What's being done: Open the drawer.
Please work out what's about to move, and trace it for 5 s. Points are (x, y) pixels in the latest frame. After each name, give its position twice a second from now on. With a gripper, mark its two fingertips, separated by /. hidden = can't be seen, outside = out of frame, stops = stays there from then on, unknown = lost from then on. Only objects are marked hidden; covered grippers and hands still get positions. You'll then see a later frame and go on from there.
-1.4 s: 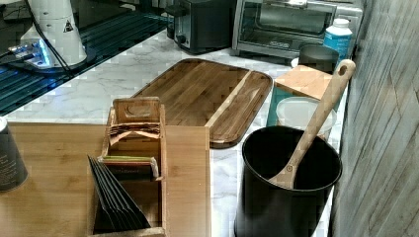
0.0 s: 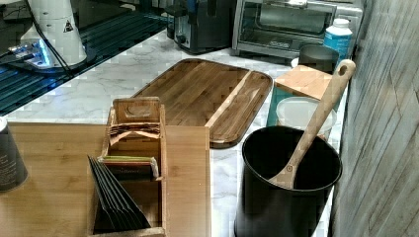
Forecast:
black robot gripper: (192, 26)/(211, 16) (165, 50)/(184, 38) (138, 75)/(156, 60) (121, 94)/(140, 79) (112, 111)/(131, 94) (104, 126)/(123, 108) (101, 131)/(120, 116) (101, 135)/(120, 121) (110, 123)/(128, 110) (119, 108)/(138, 97) (126, 96)/(144, 86)

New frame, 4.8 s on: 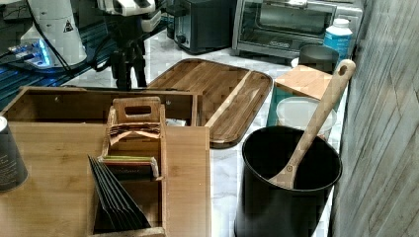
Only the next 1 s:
wooden drawer: (105, 123) (107, 117) (109, 112)
black robot gripper: (125, 99)/(143, 88) (127, 92)/(145, 82) (128, 85)/(146, 76)

